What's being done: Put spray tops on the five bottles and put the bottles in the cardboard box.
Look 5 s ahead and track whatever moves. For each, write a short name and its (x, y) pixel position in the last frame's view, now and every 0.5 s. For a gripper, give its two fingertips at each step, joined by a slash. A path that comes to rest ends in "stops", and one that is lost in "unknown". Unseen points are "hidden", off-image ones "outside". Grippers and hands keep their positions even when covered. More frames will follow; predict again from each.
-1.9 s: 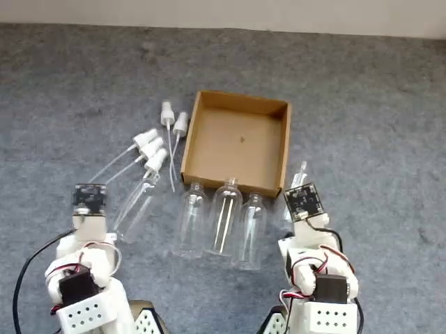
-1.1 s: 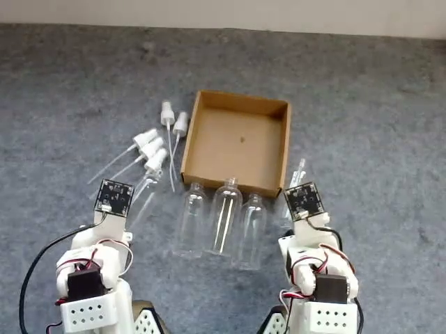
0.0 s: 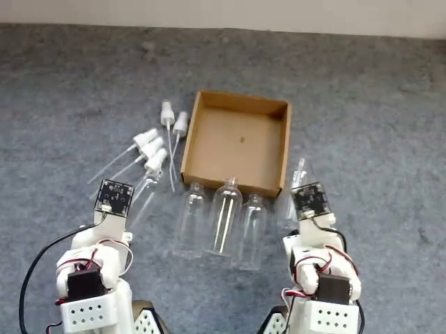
clear plastic bottle: (295, 197) (295, 197) (296, 197) (308, 198) (362, 202) (388, 201) (393, 199) (392, 200) (387, 201) (382, 201) (374, 203)
left gripper: (111, 224)/(117, 225) (111, 224)/(117, 225) (111, 224)/(117, 225) (111, 224)/(117, 225) (111, 224)/(117, 225) (111, 224)/(117, 225) (111, 224)/(117, 225) (105, 216)/(111, 218) (93, 203)/(100, 205) (97, 175)/(105, 179) (118, 151)/(133, 160)
right gripper: (301, 226)/(308, 225) (295, 208)/(313, 204) (289, 195)/(316, 189) (296, 199)/(322, 195) (346, 201)/(374, 198) (369, 193)/(400, 191) (368, 193)/(404, 194) (360, 196)/(401, 197) (349, 195)/(397, 194) (344, 198)/(394, 193) (341, 208)/(387, 197)

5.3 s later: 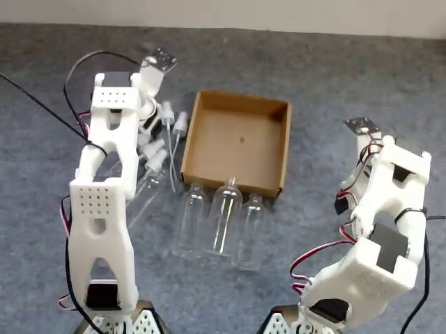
clear plastic bottle: (369, 205) (319, 184) (269, 163) (223, 166) (192, 199) (191, 211) (195, 205) (198, 199) (203, 191) (210, 181) (216, 145)
white spray top: (141, 157) (119, 145) (96, 132) (84, 125) (89, 127) (108, 131) (134, 140) (159, 150) (178, 152) (189, 144) (206, 103)
left gripper: (131, 136)/(150, 148) (106, 117)/(124, 124) (82, 98)/(99, 100) (60, 90)/(81, 84) (52, 98)/(81, 84) (75, 109)/(102, 94) (107, 120)/(132, 111) (139, 132)/(161, 128) (158, 143)/(180, 141) (158, 152)/(182, 151) (154, 156)/(180, 159)
right gripper: (339, 214)/(382, 199) (290, 189)/(331, 174) (242, 163)/(281, 149) (197, 164)/(234, 147) (165, 199)/(201, 177) (160, 212)/(198, 188) (165, 207)/(201, 183) (169, 203)/(205, 178) (174, 194)/(209, 170) (182, 180)/(216, 157) (192, 138)/(229, 123)

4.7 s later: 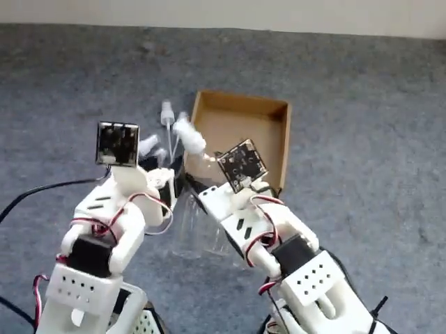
clear plastic bottle: (213, 177) (219, 124) (208, 129) (197, 133) (192, 134) (210, 118) (216, 110) (214, 107) stops
white spray top: (193, 141) (214, 78) (202, 84) (191, 91) (186, 94) (209, 81) (217, 77) (215, 78) stops
left gripper: (158, 156)/(183, 154) (151, 156)/(178, 162) (151, 156)/(186, 165) (152, 156)/(195, 169) (151, 155)/(202, 170) (148, 152)/(199, 164) (141, 149)/(191, 158) (132, 147)/(178, 152) (123, 145)/(164, 146) stops
right gripper: (185, 174)/(218, 152) (197, 113)/(236, 103) (187, 122)/(224, 110) (177, 131)/(213, 116) (173, 134)/(207, 119) (189, 114)/(225, 102) (195, 103)/(231, 93) (196, 97)/(228, 89) (196, 90)/(226, 85) (197, 90)/(229, 84) (197, 89)/(232, 84)

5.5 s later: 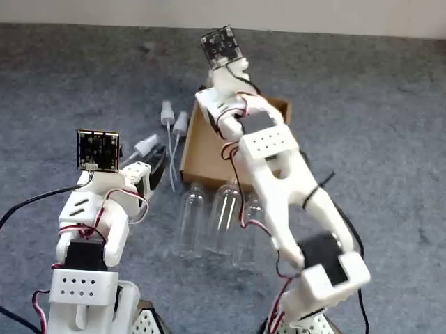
clear plastic bottle: (250, 233) (250, 233) (250, 233) (257, 236) (291, 233) (346, 212) (373, 199) (378, 197) (383, 193) (387, 188) (387, 187)
left gripper: (123, 145)/(164, 146) (123, 145)/(164, 146) (123, 145)/(164, 146) (123, 145)/(164, 146) (123, 145)/(164, 146) (123, 145)/(164, 146) (123, 145)/(164, 146) (123, 145)/(164, 146) (123, 145)/(164, 146) (123, 145)/(164, 146) (116, 134)/(152, 142)
right gripper: (198, 88)/(235, 83) (226, 168)/(262, 157) (238, 222)/(271, 211) (243, 239)/(269, 228) (281, 249)/(305, 235) (329, 226)/(359, 212) (352, 204)/(386, 196) (353, 192)/(391, 191) (353, 191)/(392, 186) (360, 177)/(400, 181) (362, 174)/(403, 182)

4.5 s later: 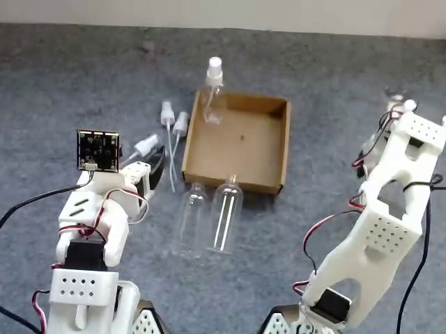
clear plastic bottle: (387, 188) (387, 187) (386, 187) (383, 188) (383, 188) (383, 188) (383, 171) (357, 156) (292, 180) (227, 204) (190, 217)
white spray top: (137, 154) (137, 154) (135, 154) (128, 149) (110, 145) (104, 166) (115, 190) (114, 182) (116, 170) (118, 158) (130, 154)
left gripper: (123, 145)/(164, 146) (116, 134)/(152, 142) (119, 132)/(148, 144) (128, 134)/(145, 144) (115, 130)/(127, 136) (106, 148)/(120, 153) (113, 166)/(128, 170) (109, 154)/(129, 154) (102, 145)/(126, 141) (95, 136)/(124, 129) (104, 134)/(135, 127)
right gripper: (360, 177)/(400, 181) (362, 174)/(403, 182) (360, 178)/(399, 183) (356, 188)/(393, 185) (356, 191)/(393, 188) (355, 193)/(393, 188) (354, 172)/(394, 167) (328, 148)/(370, 144) (264, 176)/(303, 164) (199, 204)/(236, 184) (162, 219)/(197, 194)

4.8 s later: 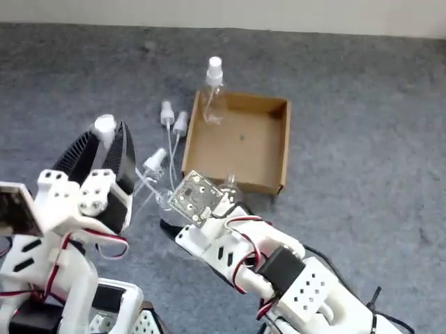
clear plastic bottle: (188, 219) (192, 214) (198, 208) (205, 197) (205, 197) (205, 198) (209, 197) (220, 183) (220, 140) (194, 148) (210, 155)
white spray top: (119, 151) (146, 158) (170, 164) (179, 161) (181, 157) (187, 160) (193, 158) (207, 139) (215, 93) (183, 104) (205, 110)
left gripper: (91, 130)/(123, 121) (124, 140)/(153, 136) (152, 149)/(178, 148) (157, 150)/(184, 149) (161, 148)/(186, 147) (169, 152)/(194, 154) (170, 155)/(203, 161) (163, 161)/(202, 170) (158, 160)/(195, 170) (160, 157)/(206, 186) (154, 152)/(207, 177)
right gripper: (160, 221)/(196, 196) (165, 217)/(199, 191) (170, 211)/(203, 183) (180, 200)/(208, 168) (179, 201)/(208, 169) (182, 202)/(209, 169) (186, 198)/(212, 165) (196, 171)/(227, 148) (197, 125)/(237, 113) (170, 141)/(207, 126) (186, 141)/(225, 130)

